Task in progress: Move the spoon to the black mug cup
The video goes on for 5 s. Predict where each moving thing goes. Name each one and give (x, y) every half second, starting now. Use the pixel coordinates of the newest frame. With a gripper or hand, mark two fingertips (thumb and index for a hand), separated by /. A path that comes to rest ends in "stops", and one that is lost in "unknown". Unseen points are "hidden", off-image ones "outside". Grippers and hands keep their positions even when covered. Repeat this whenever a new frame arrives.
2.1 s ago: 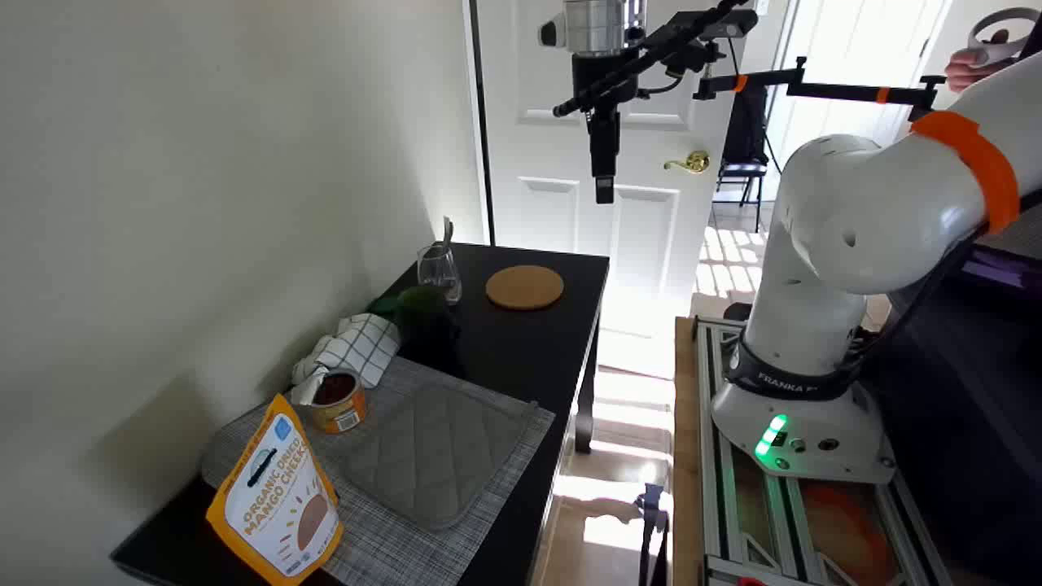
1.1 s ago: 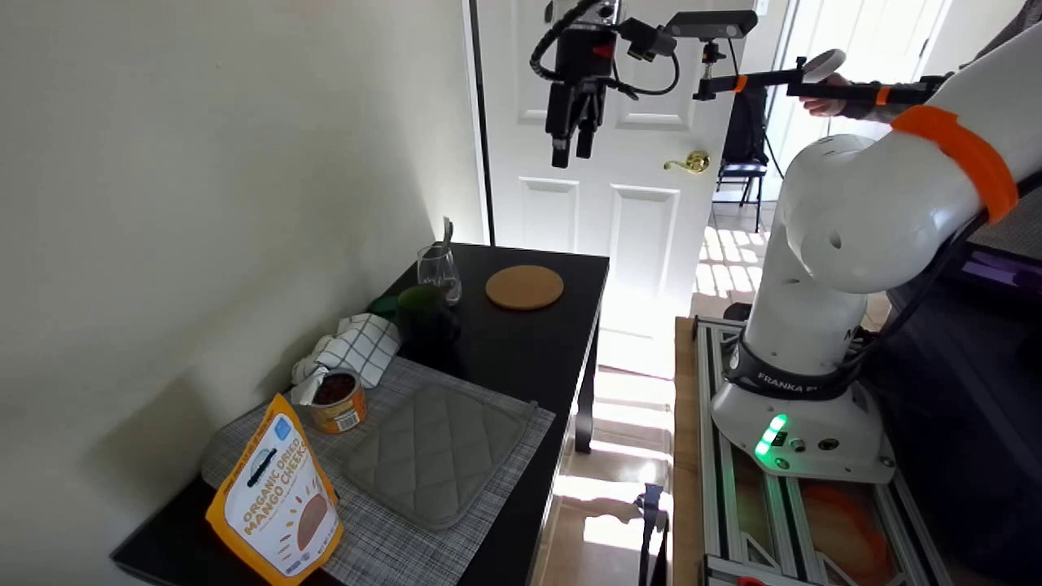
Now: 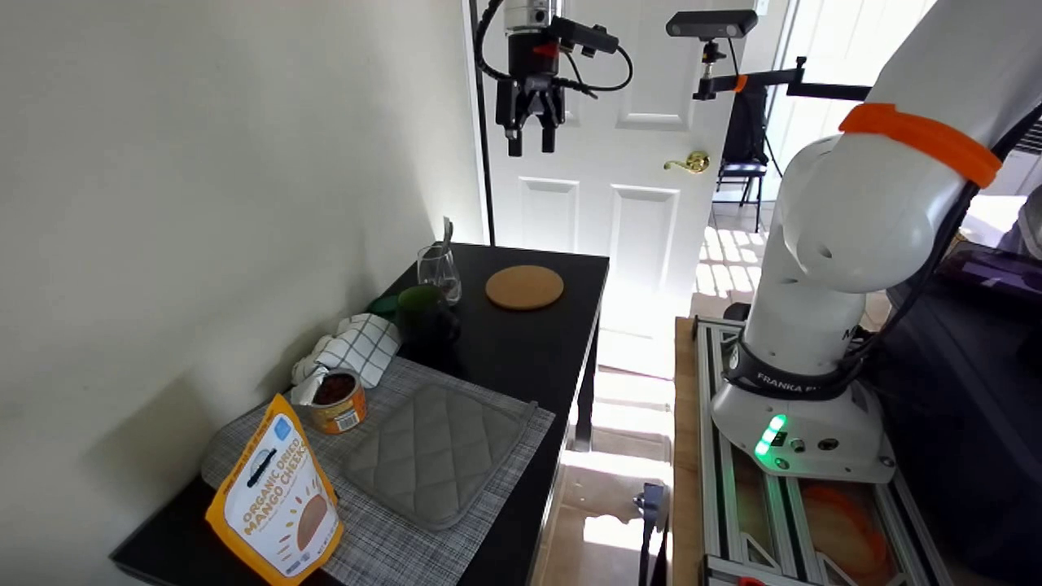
operator's hand: outside outside outside outside (1008, 26)/(981, 34) (1001, 37)/(974, 44) (993, 47)/(967, 54) (992, 47)/(965, 55) (990, 47)/(963, 55) (988, 47)/(961, 56) (995, 35)/(968, 45)
gripper: (548, 153)/(518, 157) (541, 151)/(510, 156) (488, 176)/(456, 181) (463, 189)/(430, 195) (464, 202)/(428, 209) (470, 218)/(435, 226) (462, 227)/(438, 233) (460, 229)/(440, 234) (462, 230)/(442, 235) (467, 227)/(447, 233) (458, 226)/(455, 227)

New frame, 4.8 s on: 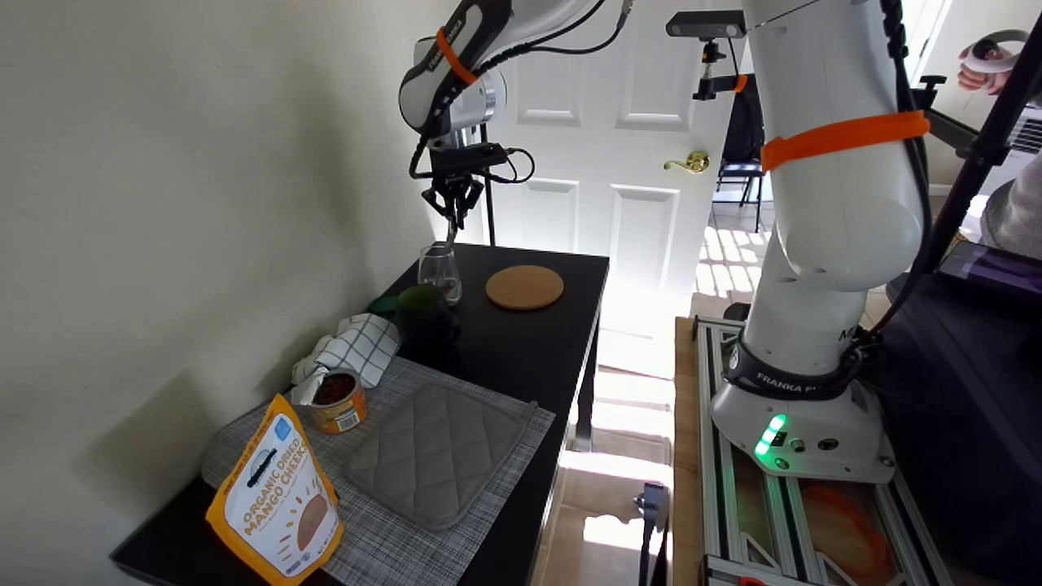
metal spoon: (449, 260) (445, 257) (431, 259) (406, 232) (414, 217) (416, 223) (427, 224) (446, 220) stops
clear drinking glass: (440, 273) (439, 275) (433, 278) (415, 286) (406, 289) stops
operator's hand: (988, 47)/(961, 59) (1005, 18)/(979, 26) outside outside outside outside outside (1006, 2)/(980, 6) (1020, 11)/(997, 26) outside outside
gripper: (461, 228)/(456, 229) (451, 223)/(449, 224) (438, 227)/(435, 227) (403, 186)/(400, 187) (413, 166)/(410, 167) (416, 172)/(414, 173) (426, 185)/(424, 186) (448, 177)/(447, 178) (447, 178)/(446, 178) (447, 178)/(446, 178) (449, 188)/(448, 189)

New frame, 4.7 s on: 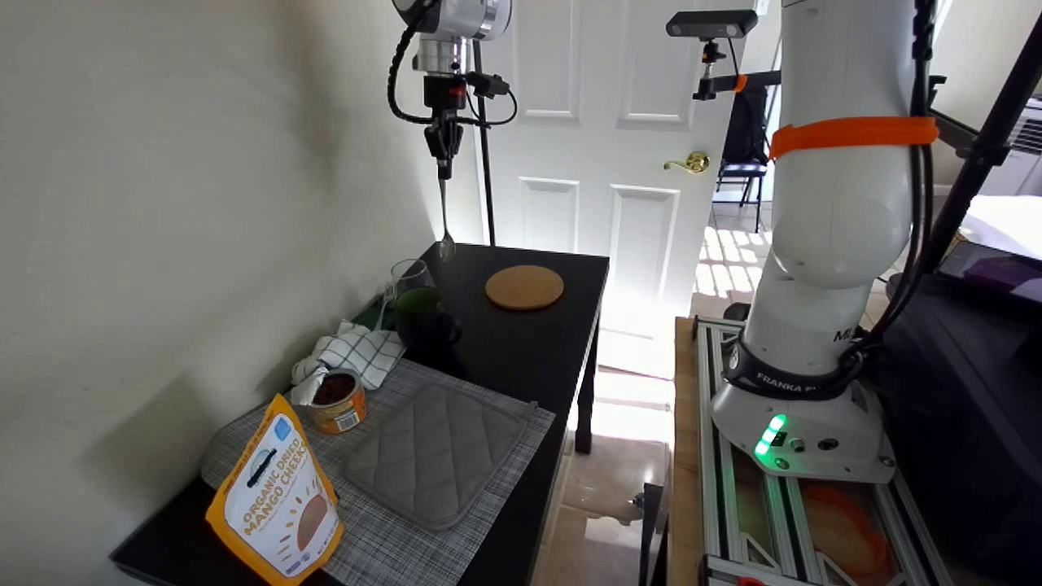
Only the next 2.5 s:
metal spoon: (445, 221) (439, 223) (433, 225) (423, 253) (425, 266) (427, 283)
gripper: (447, 178)/(446, 179) (452, 190)/(451, 191) (440, 174)/(439, 175) (429, 205)/(428, 206) (431, 222)/(430, 224) (440, 242)/(436, 248)

